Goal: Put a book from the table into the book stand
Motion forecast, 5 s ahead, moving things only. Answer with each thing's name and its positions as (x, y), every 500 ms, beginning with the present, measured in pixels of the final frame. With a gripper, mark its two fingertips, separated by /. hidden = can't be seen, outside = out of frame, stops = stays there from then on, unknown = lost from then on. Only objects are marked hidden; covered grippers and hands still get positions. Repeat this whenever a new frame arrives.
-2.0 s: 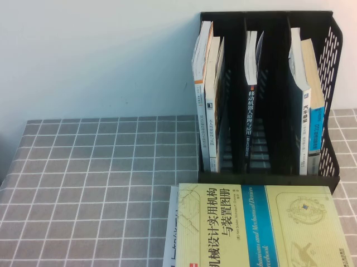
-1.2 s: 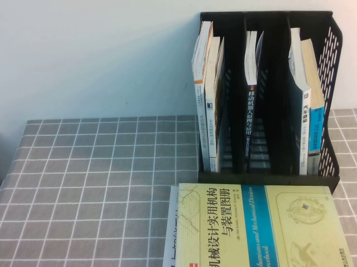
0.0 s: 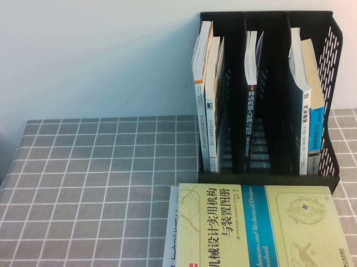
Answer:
yellow and blue hardcover book: (260, 239) (260, 239) (260, 239) (260, 239) (260, 239) (257, 239) (248, 239) (240, 238) (235, 238) stops
left gripper: outside outside outside outside outside (130, 208)/(126, 211) (134, 204)/(131, 208) (139, 201)/(135, 204) (146, 204)/(139, 211) (157, 218)/(140, 234) (154, 214)/(138, 235)

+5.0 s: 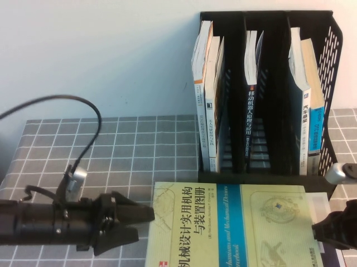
yellow and blue hardcover book: (233, 238) (223, 238) (219, 238) (217, 238) (216, 238) (215, 238) (212, 237) (205, 237) stops
left gripper: (154, 214)/(138, 235) (148, 215)/(133, 235) (144, 214)/(133, 236) (142, 212)/(134, 237) (141, 224)/(128, 246) (148, 227)/(133, 249) (155, 217)/(141, 240) (149, 221)/(140, 239) (131, 216)/(126, 229) (145, 220)/(135, 241) (149, 223)/(139, 238)
right gripper: (312, 227)/(314, 236) (303, 225)/(306, 235) (300, 224)/(302, 234) (297, 223)/(300, 233) (295, 222)/(298, 233) (295, 222)/(298, 233) (293, 223)/(295, 233) (285, 224)/(288, 234) stops

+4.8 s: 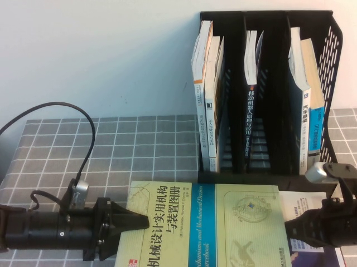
yellow and blue hardcover book: (204, 237) (202, 237) (183, 208) (175, 141) (193, 118) (201, 105) (210, 88) (232, 63) (219, 57) (236, 65) (247, 71)
left gripper: (148, 222)/(137, 241) (149, 224)/(142, 233) (134, 175)/(126, 181) (132, 100)/(126, 107) (160, 66)/(154, 74) (179, 46)/(174, 55) (179, 33)/(174, 41) (210, 8)/(203, 17) (216, 6)/(209, 13) (244, 21)/(236, 26) (258, 26)/(249, 29)
right gripper: (284, 224)/(287, 234) (283, 225)/(286, 235) (303, 192)/(305, 200) (295, 190)/(297, 199) (295, 169)/(296, 178) (296, 152)/(297, 161) (293, 153)/(294, 161) (311, 136)/(312, 144) outside outside outside

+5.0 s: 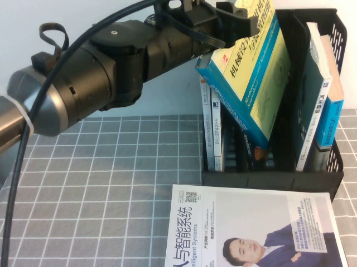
yellow and blue hardcover book: (247, 71) (252, 74) (261, 77) (259, 102) (267, 96) (268, 93) stops
left gripper: (258, 26)/(249, 29) (272, 26)/(246, 26) (295, 26)/(256, 25) (296, 28)/(254, 30) (297, 16)/(258, 16) (251, 83)/(218, 97) (144, 135)/(127, 172) (56, 172)/(51, 188) (45, 209)/(40, 206) (50, 224)/(45, 220) outside
right gripper: outside outside outside outside (311, 224)/(311, 233) (310, 235)/(310, 243) outside outside outside outside outside

